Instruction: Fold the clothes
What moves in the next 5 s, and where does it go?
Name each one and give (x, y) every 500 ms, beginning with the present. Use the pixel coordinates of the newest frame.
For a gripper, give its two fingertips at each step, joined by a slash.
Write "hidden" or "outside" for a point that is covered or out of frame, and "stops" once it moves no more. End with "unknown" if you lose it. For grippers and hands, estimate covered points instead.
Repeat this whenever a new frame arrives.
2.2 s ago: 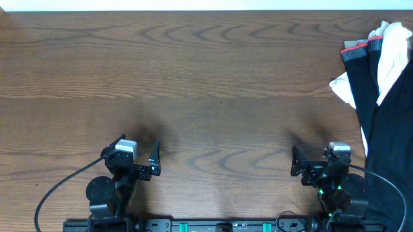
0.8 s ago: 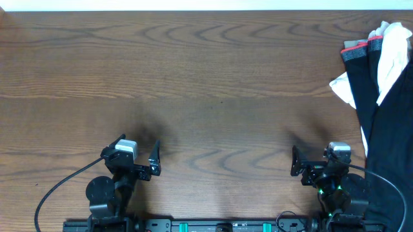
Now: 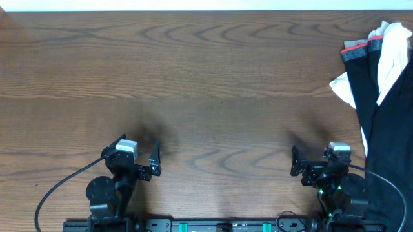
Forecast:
black shirt with white logo: (394, 148) (394, 148) (394, 148) (394, 148) (394, 148) (394, 148) (394, 145) (395, 141) (374, 123) (314, 95) (239, 111)
robot's left gripper: (127, 135)/(159, 141) (128, 135)/(160, 141) (133, 133)/(162, 137) (114, 116)/(148, 109) (106, 104)/(141, 95) (106, 108)/(141, 98) (106, 109)/(141, 100) (106, 110)/(142, 101) (105, 111)/(140, 101) (89, 112)/(127, 102) (80, 115)/(120, 105)
robot's right gripper: (294, 147)/(326, 147) (294, 146)/(325, 146) (281, 152)/(309, 141) (300, 130)/(334, 134) (336, 102)/(372, 117) (384, 88)/(404, 107) (410, 86)/outside (403, 97)/(409, 105) outside (271, 48)/(271, 48) (228, 78)/(254, 71)

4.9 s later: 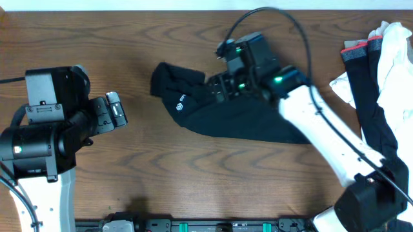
black shirt with white logo: (239, 111) (239, 111) (239, 111) (230, 110) (214, 110) (190, 111) (185, 114) (184, 115) (184, 114) (186, 115) (194, 124)
robot's left gripper: (78, 116)/(119, 105) (98, 108)/(134, 98) (138, 93)/(160, 88) (163, 92)/(164, 92) (119, 84)/(119, 84) (106, 86)/(107, 86) (95, 96)/(118, 88) (96, 101)/(119, 94) (95, 101)/(119, 93) (95, 105)/(120, 97) (94, 116)/(122, 107)
robot's right gripper: (208, 86)/(230, 77) (289, 91)/(314, 99) (286, 108)/(310, 116) (285, 112)/(309, 120) (290, 122)/(291, 123) (275, 112)/(280, 113) (244, 85)/(253, 86) (242, 86)/(251, 87) (242, 86)/(242, 86) (257, 86)/(257, 86) (288, 136)/(288, 136)

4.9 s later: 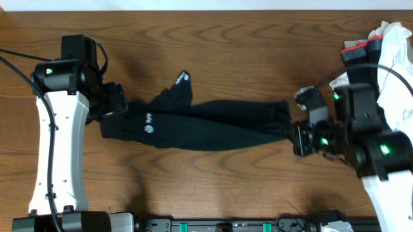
black shirt with white logo: (192, 123) (201, 130) (205, 134) (208, 141) (215, 147) (218, 150) (218, 150) (216, 148) (213, 146) (210, 144) (206, 142)
robot's left gripper: (94, 116)/(122, 107) (107, 123)/(132, 114) (141, 119)/(151, 117) (143, 121)/(155, 118) (143, 121)/(156, 118) (169, 96)/(187, 99) (178, 101)/(189, 104) (179, 107)/(180, 107) (161, 92)/(162, 92) (118, 70)/(119, 70) (104, 70)/(105, 70)
robot's right gripper: (283, 131)/(283, 131) (292, 134)/(292, 134) (290, 145)/(290, 145) (275, 178)/(275, 178) (267, 164)/(275, 153) (268, 125)/(284, 122) (267, 124)/(284, 123) (268, 125)/(284, 124) (269, 124)/(286, 123) (269, 134)/(287, 134) (255, 157)/(270, 153)

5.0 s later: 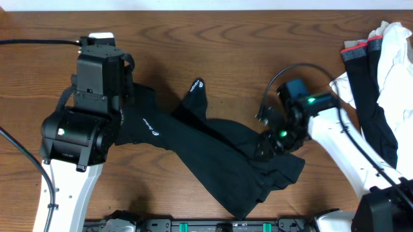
black shirt with white logo: (206, 142) (206, 142) (206, 142) (210, 128) (188, 108) (160, 126) (174, 133) (187, 130) (216, 95) (187, 75) (172, 134)
robot's left gripper: (104, 70)/(105, 70) (103, 70)/(104, 70) (103, 70)/(104, 70) (86, 63)/(87, 63) (47, 69)/(49, 69) (12, 77)/(14, 77) outside (50, 45)/(51, 45) (99, 3)/(100, 3) (43, 34)/(45, 34) (2, 62)/(4, 61)
robot's right gripper: (255, 157)/(270, 153) (248, 170)/(261, 165) (251, 173)/(251, 173) (285, 113)/(285, 113) (315, 88)/(315, 88) (335, 79)/(335, 79) (359, 89)/(359, 89) (330, 85)/(330, 85) (319, 41)/(319, 41) (349, 58)/(349, 58) (350, 70)/(350, 70)

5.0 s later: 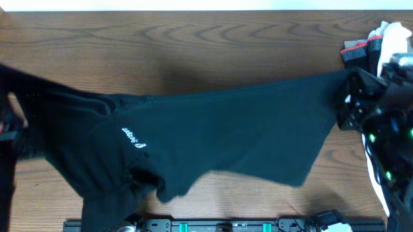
black shirt with white logo: (172, 134) (206, 73) (221, 53) (216, 95) (214, 111) stops
robot's left gripper: (2, 62)/(4, 61) outside (78, 6)/(79, 6) (78, 45)/(99, 52) (82, 60)/(111, 68) (142, 86)/(160, 90) (149, 69)/(164, 71) (148, 71)/(164, 73) stops
robot's right gripper: (350, 70)/(350, 70) (315, 9)/(315, 9) (331, 52)/(331, 52) (311, 103)/(326, 98) (301, 98)/(322, 93) (273, 99)/(297, 97) (259, 78)/(277, 79) (262, 86)/(267, 86) (262, 79)/(262, 79) (263, 93)/(276, 92) (260, 101)/(260, 101)

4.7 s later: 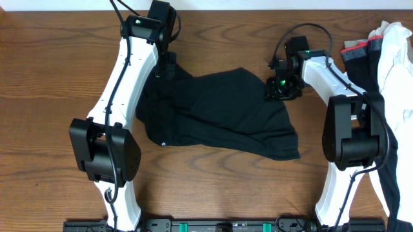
black shirt with white logo: (214, 111) (214, 113) (213, 114) (213, 114) (213, 114) (213, 114) (218, 110) (237, 105) stops
robot's left gripper: (148, 73)/(163, 75) (148, 73)/(163, 75) (148, 73)/(163, 75) (148, 72)/(164, 74) (148, 72)/(164, 74) (148, 72)/(164, 74) (148, 70)/(164, 72) (154, 65)/(170, 67) (161, 75)/(180, 77) (170, 112)/(183, 111) (172, 112)/(174, 112)
robot's right gripper: (265, 98)/(274, 98) (249, 105)/(249, 105) (227, 119)/(237, 114) (251, 86)/(260, 85) (241, 88)/(246, 88) (245, 89)/(245, 89) (292, 56)/(292, 56) (290, 60)/(302, 62) (280, 89)/(294, 92) (281, 93)/(295, 96) (281, 94)/(295, 97)

